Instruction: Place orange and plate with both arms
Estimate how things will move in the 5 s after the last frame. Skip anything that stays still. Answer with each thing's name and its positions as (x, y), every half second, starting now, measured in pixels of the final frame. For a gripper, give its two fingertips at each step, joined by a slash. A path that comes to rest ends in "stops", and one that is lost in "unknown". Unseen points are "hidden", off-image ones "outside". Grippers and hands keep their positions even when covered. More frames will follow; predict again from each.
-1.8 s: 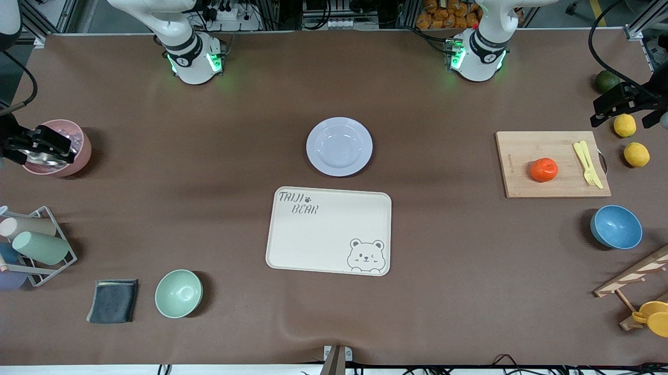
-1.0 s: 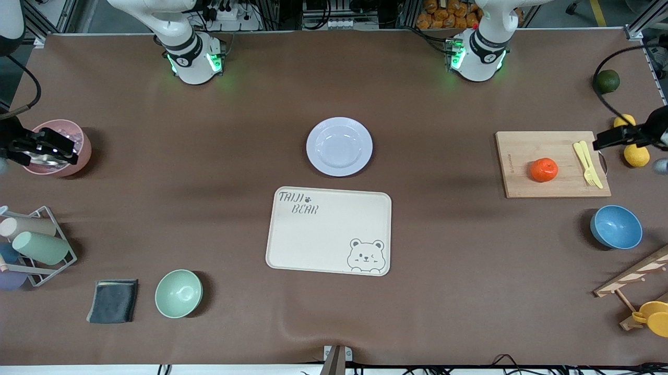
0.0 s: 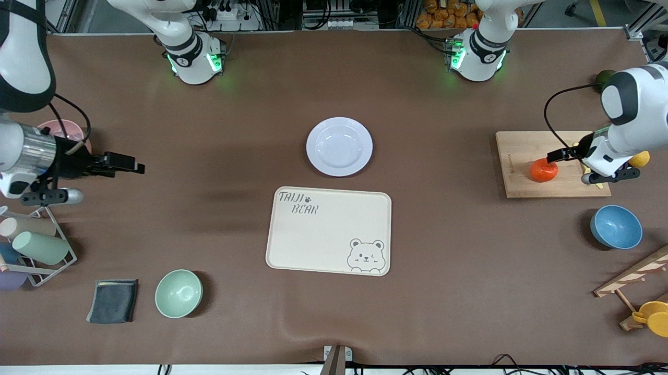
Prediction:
orange fruit: (544, 170) (544, 170) (544, 170) (536, 178) (517, 183) (456, 170) (394, 158) (360, 151) (347, 148) (340, 147) (339, 146)
robot's left gripper: (550, 161)/(579, 157) (541, 168)/(567, 164) (536, 171)/(561, 166) (537, 173)/(556, 170) (504, 186)/(526, 185) (424, 183)/(445, 180) (367, 165)/(387, 159) (336, 153)/(354, 144) (328, 150)/(346, 140) (343, 175)/(367, 160) (426, 195)/(453, 177)
robot's right gripper: (114, 173)/(142, 170) (151, 168)/(175, 163) (180, 174)/(199, 170) (193, 176)/(209, 171) (205, 178)/(218, 174) (224, 177)/(238, 172) (237, 176)/(250, 170) (251, 173)/(263, 166) (259, 173)/(271, 165) (272, 173)/(282, 163) (286, 169)/(294, 161)

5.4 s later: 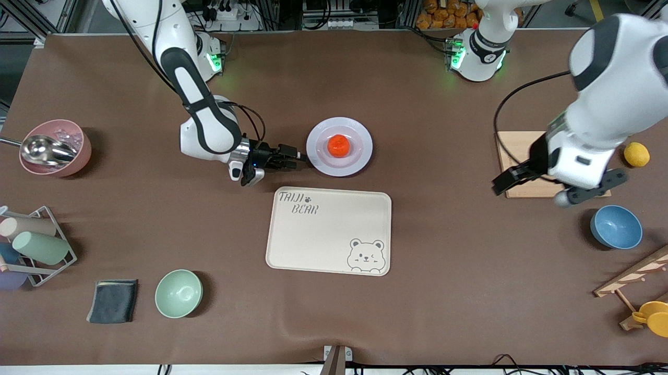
orange fruit: (338, 146) (338, 146) (338, 146) (338, 146) (339, 145) (346, 149) (355, 152) (360, 158) (346, 186) (341, 210) (342, 222)
pale lavender plate: (339, 146) (339, 146) (339, 146) (339, 146) (340, 146) (343, 146) (348, 145) (352, 149) (339, 176) (334, 201) (335, 214)
robot's left gripper: (497, 191)/(529, 177) (542, 166)/(580, 156) (575, 149)/(617, 143) (571, 146)/(613, 141) (573, 146)/(615, 140) (573, 145)/(615, 139) (574, 145)/(616, 139) (580, 140)/(623, 134) (580, 140)/(623, 134) (582, 139)/(625, 134) (587, 139)/(631, 134)
robot's right gripper: (297, 165)/(306, 158) (299, 164)/(308, 158) (309, 158)/(317, 154) (311, 157)/(319, 153) (314, 156)/(320, 153) (318, 155)/(320, 154) (324, 155)/(325, 155) (331, 151)/(332, 151) (310, 179)/(311, 179) (305, 209)/(305, 209) (309, 220)/(309, 220)

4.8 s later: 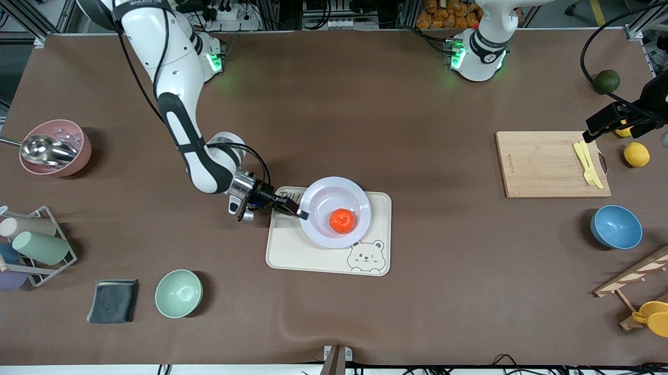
robot's left gripper: (587, 139)/(631, 134) (586, 139)/(630, 134) (584, 138)/(628, 134) (583, 137)/(626, 133) (580, 135)/(624, 131) (579, 135)/(623, 131) (579, 131)/(624, 128) (574, 129)/(619, 127) (573, 129)/(618, 127) (579, 115)/(625, 113) (580, 114)/(627, 111)
robot's right gripper: (308, 217)/(308, 217) (307, 222)/(310, 221) (305, 223)/(309, 221) (295, 224)/(301, 222) (287, 221)/(293, 220) (242, 217)/(249, 217) (183, 218)/(193, 217) (140, 220)/(157, 216) (92, 208)/(122, 204) (79, 181)/(112, 179) (79, 150)/(113, 147)

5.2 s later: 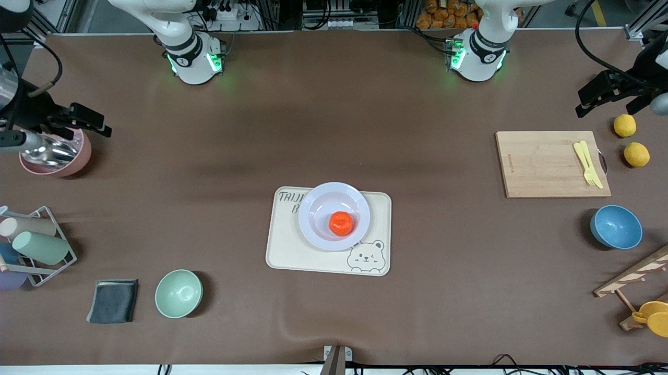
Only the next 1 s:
robot's right gripper: (74, 137)/(109, 134) (69, 147)/(105, 145) (68, 153)/(106, 151)

